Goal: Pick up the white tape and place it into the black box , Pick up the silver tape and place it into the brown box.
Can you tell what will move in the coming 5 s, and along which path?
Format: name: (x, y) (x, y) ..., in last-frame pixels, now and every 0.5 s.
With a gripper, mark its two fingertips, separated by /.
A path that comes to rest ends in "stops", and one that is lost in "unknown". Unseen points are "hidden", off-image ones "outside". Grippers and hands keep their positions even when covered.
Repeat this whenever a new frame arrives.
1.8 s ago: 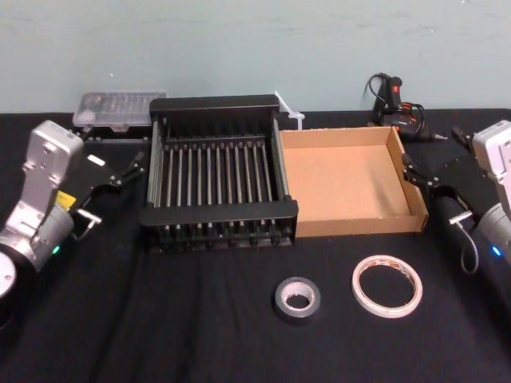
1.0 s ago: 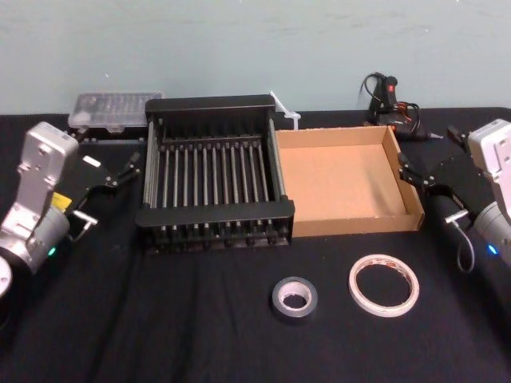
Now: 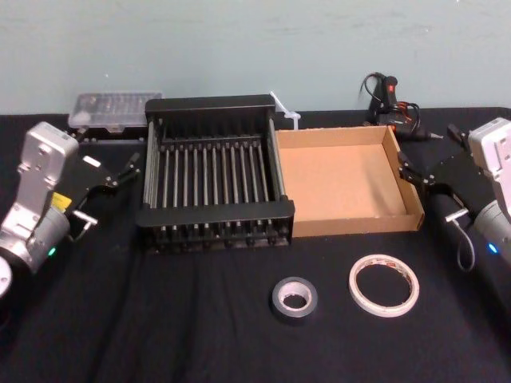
robot's right gripper: (408, 154)/(455, 131) (413, 158)/(460, 135) (421, 206)/(467, 182) (415, 255)/(458, 228) (403, 272)/(444, 247) (395, 271)/(435, 248) (389, 272)/(428, 250) (388, 275)/(426, 253) (387, 278)/(425, 256) stops

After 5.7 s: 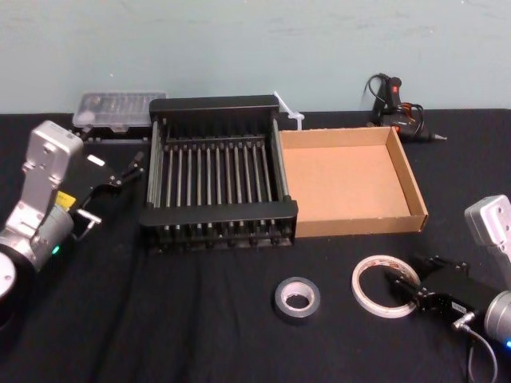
white tape roll: (386, 286) (384, 287) (383, 289) (386, 282) (396, 251) (385, 225) (374, 199) (341, 182) (312, 173) (286, 170) (266, 166)
robot's right gripper: (395, 273)/(416, 262) (406, 270)/(410, 267) (406, 270)/(410, 267) (409, 264)/(414, 261) (422, 233)/(427, 231) (429, 209)/(434, 208) (404, 182)/(408, 180) (367, 162)/(371, 160) (335, 152)/(339, 150) (307, 149)/(311, 146) (286, 143)/(290, 140)

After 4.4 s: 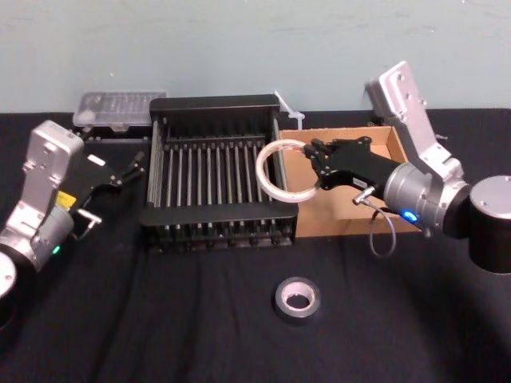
white tape roll: (289, 171) (268, 166) (255, 162) (249, 159) (248, 183) (244, 193) stops
robot's right gripper: (310, 150)/(314, 147) (288, 144)/(292, 142) (273, 140)/(277, 137) (268, 138)/(272, 135) (266, 140)/(274, 134) (256, 145)/(281, 127) (251, 150)/(287, 124) (268, 146)/(307, 121) (302, 169)/(342, 141) (316, 229)/(353, 198) (308, 268)/(343, 236)

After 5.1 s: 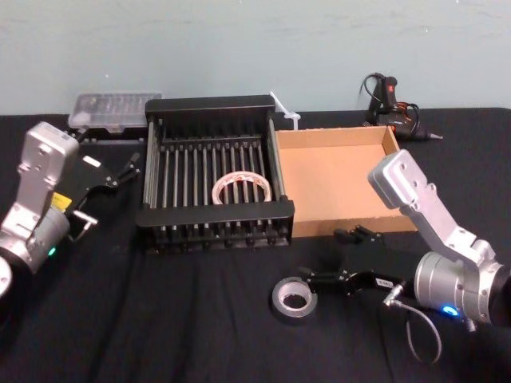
silver tape roll: (296, 301) (296, 301) (296, 301) (296, 301) (296, 301) (296, 301) (296, 301) (299, 298) (304, 297) (310, 286) (331, 236)
robot's right gripper: (308, 271)/(342, 238) (302, 280)/(335, 247) (299, 289)/(330, 256) (299, 294)/(330, 261) (298, 297)/(329, 265) (296, 297)/(327, 266) (297, 296)/(327, 266) (303, 289)/(320, 272) (311, 284)/(317, 278) (313, 278)/(319, 272) (339, 222)/(346, 217)

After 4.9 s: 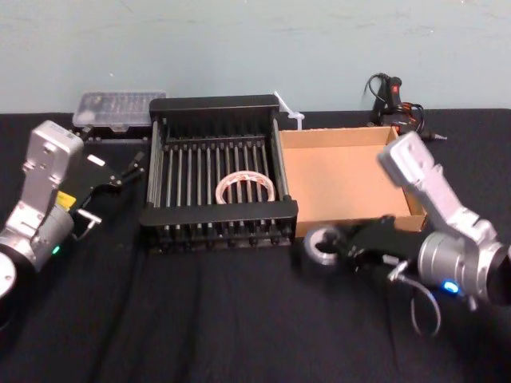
silver tape roll: (326, 248) (352, 185) (355, 168) (356, 168) (354, 191) stops
robot's right gripper: (332, 237)/(338, 232) (363, 176)/(371, 172) (369, 160)/(376, 157) (369, 160)/(377, 157) (362, 162)/(381, 154) (353, 166)/(391, 150) (368, 152)/(413, 134) (388, 156)/(437, 138) (397, 161)/(447, 145) stops

